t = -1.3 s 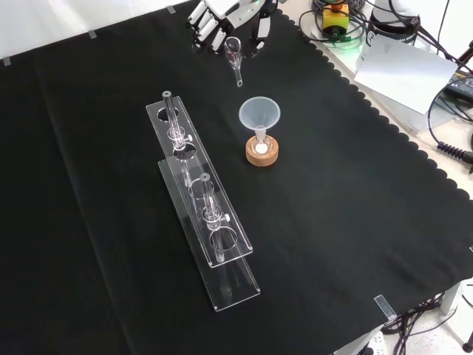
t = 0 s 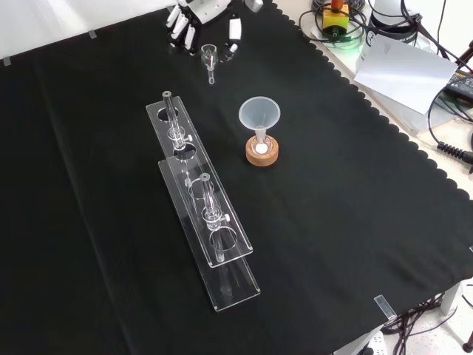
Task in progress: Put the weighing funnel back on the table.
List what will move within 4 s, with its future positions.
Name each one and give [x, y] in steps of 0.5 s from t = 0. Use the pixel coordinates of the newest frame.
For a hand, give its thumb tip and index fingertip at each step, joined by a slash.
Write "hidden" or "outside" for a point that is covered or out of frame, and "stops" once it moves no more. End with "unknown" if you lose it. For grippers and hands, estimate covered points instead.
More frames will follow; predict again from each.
clear glass weighing funnel: [210, 61] [194, 78] [184, 92] [181, 100] [182, 106] [180, 110] [180, 113] [181, 117] [181, 119]
white five-fingered robot hand: [223, 59]/[195, 55] [207, 76]/[180, 73] [195, 90]/[170, 86] [193, 99]/[168, 95] [193, 104]/[168, 100] [192, 109]/[167, 105] [192, 113]/[166, 109] [195, 117]/[165, 114] [197, 115]/[158, 114]

